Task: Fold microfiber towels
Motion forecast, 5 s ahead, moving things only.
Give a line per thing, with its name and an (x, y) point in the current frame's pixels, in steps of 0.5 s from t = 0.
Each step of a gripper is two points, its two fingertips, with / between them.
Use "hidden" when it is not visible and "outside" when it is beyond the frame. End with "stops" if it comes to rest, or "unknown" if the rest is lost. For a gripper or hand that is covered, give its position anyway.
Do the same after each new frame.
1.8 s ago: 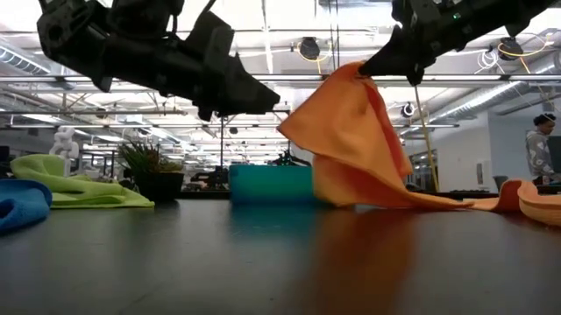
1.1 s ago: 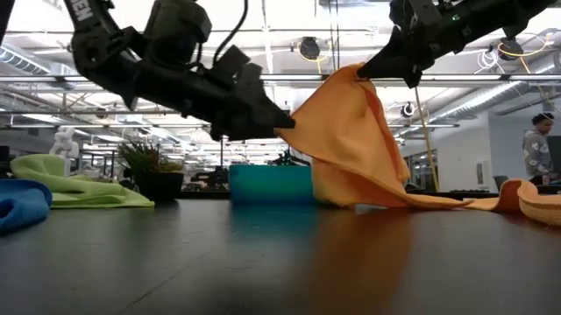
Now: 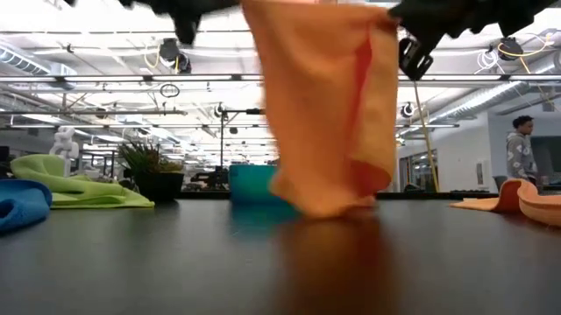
orange microfiber towel: (326, 105) (383, 167) (387, 179) (379, 185) (375, 186) (374, 186) (366, 177) (358, 182) (350, 182) (347, 182) (344, 159)
left gripper: (250, 0)/(247, 0) (240, 54)/(230, 57) (327, 96)/(316, 105) (387, 144)/(366, 142) (385, 162)/(365, 153) (375, 171)/(361, 161) (341, 144)/(338, 142) (299, 132)/(297, 130) (299, 136)/(297, 134) (301, 138)/(299, 136) (283, 89)/(280, 88)
right gripper: (387, 12)/(391, 16) (393, 78)/(397, 81) (375, 105)/(378, 108) (364, 116)/(368, 119) (361, 119)/(365, 121) (360, 120)/(364, 123) (366, 116)/(372, 121) (399, 149)/(405, 150) (416, 168)/(415, 164) (434, 204)/(423, 194) (429, 95)/(425, 91)

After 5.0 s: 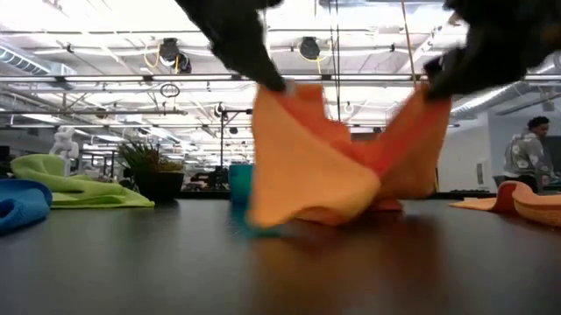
orange microfiber towel: (344, 159) (371, 103) (359, 126) (337, 168) (321, 183) (309, 180) (296, 177) (292, 182) (289, 187) (285, 192) (285, 192)
left gripper: (283, 89)/(280, 88) outside outside (215, 148)/(216, 145) (213, 144)/(214, 141) (209, 137)/(211, 134) (205, 130)/(207, 128) (198, 136)/(200, 133) (191, 141)/(194, 138) (183, 146)/(188, 143) (158, 172)/(171, 171)
right gripper: (429, 95)/(425, 91) outside outside (395, 127)/(397, 124) (392, 124)/(394, 122) (387, 120)/(389, 118) (381, 116)/(384, 115) (387, 123)/(390, 122) (393, 129)/(397, 129) (399, 136)/(403, 136) (444, 170)/(434, 170)

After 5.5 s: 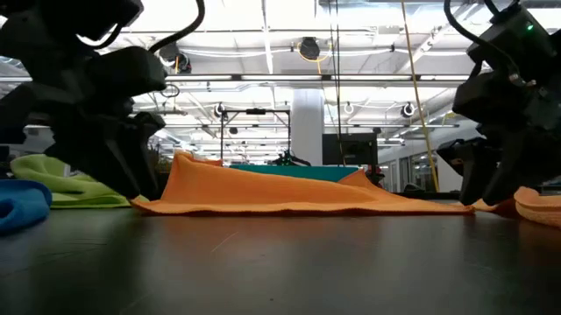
orange microfiber towel: (285, 192) (285, 192) (285, 193) (285, 194) (320, 188) (311, 144) (302, 173) (301, 183) (304, 195) (307, 200) (307, 201)
left gripper: (132, 199)/(155, 199) (120, 207)/(143, 201) (120, 212)/(137, 205) (128, 216)/(134, 212) (89, 159)/(95, 155) (68, 44)/(76, 38) (115, 143)/(122, 138) (152, 148)/(158, 145) (170, 167)/(174, 163) (178, 177)/(182, 173) (188, 175)/(193, 171)
right gripper: (488, 204)/(465, 204) (487, 209)/(465, 206) (480, 212)/(465, 207) (469, 214)/(465, 208) (545, 123)/(537, 116) (559, 51)/(559, 47) (463, 127)/(461, 123) (437, 149)/(434, 145) (427, 162)/(424, 159) (423, 164)/(421, 161) (416, 163)/(415, 158)

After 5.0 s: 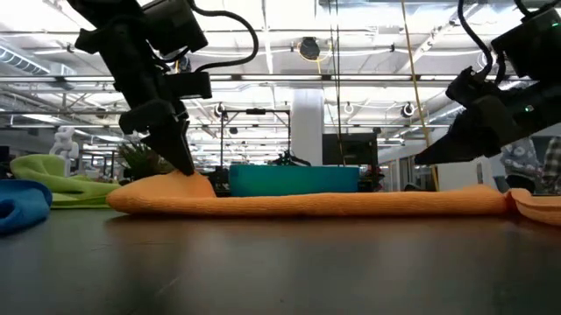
left gripper: (188, 175)/(193, 171) (184, 166)/(188, 163) (244, 123)/(246, 117) (199, 189)/(206, 186) (204, 192)/(211, 189) (221, 180)/(227, 177) (239, 168)/(243, 164) (237, 163)/(240, 160) (252, 155)/(254, 152) (247, 162)/(250, 159) (204, 194)/(209, 190)
right gripper: (416, 163)/(415, 158) (408, 145)/(404, 142) (408, 158)/(406, 155) (405, 191)/(400, 188) (401, 191)/(396, 188) (396, 183)/(391, 179) (392, 174)/(387, 170) (391, 172)/(386, 168) (390, 171)/(385, 167) (390, 172)/(386, 168) (400, 185)/(394, 180)

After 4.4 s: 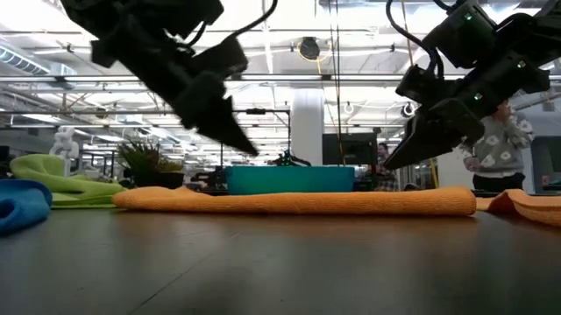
orange microfiber towel: (296, 201) (296, 201) (296, 201) (296, 201) (296, 201) (296, 203) (309, 205) stops
left gripper: (255, 156)/(259, 153) (213, 188)/(218, 184) (213, 188)/(219, 184) (204, 191)/(211, 187) (165, 210)/(174, 207) (165, 207)/(171, 205) (166, 207)/(173, 202) (294, 186)/(301, 181) (368, 187)/(374, 174) (355, 227)/(366, 192) (361, 230)/(369, 192)
right gripper: (388, 170)/(384, 165) (398, 182)/(393, 178) (401, 189)/(395, 183) (402, 193)/(396, 187) (401, 198)/(396, 194) (431, 199)/(421, 191) (443, 199)/(431, 196) (425, 192)/(415, 189) (413, 187)/(405, 185) (410, 183)/(404, 180) (408, 180)/(401, 176)

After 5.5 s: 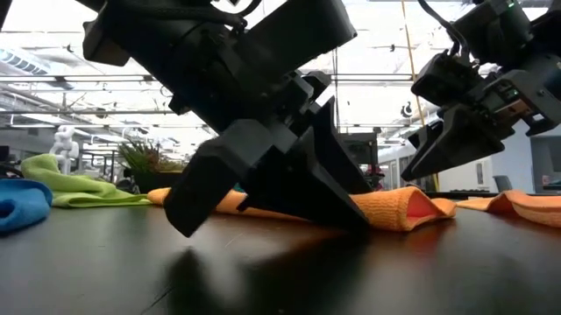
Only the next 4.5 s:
left gripper: (368, 229)/(373, 196) (375, 227)/(377, 197) (381, 224)/(381, 197) (386, 215)/(385, 192) (386, 178)/(390, 164) (382, 181)/(391, 171) (378, 218)/(387, 206) (383, 220)/(389, 203) (394, 224)/(398, 205) (406, 228)/(407, 206)
right gripper: (408, 180)/(401, 176) (415, 160)/(399, 160) (423, 140)/(397, 145) (427, 132)/(394, 139) (412, 176)/(388, 176) (402, 202)/(383, 198) (401, 203)/(381, 199) (401, 203)/(382, 198) (403, 202)/(385, 196) (405, 201)/(388, 193)

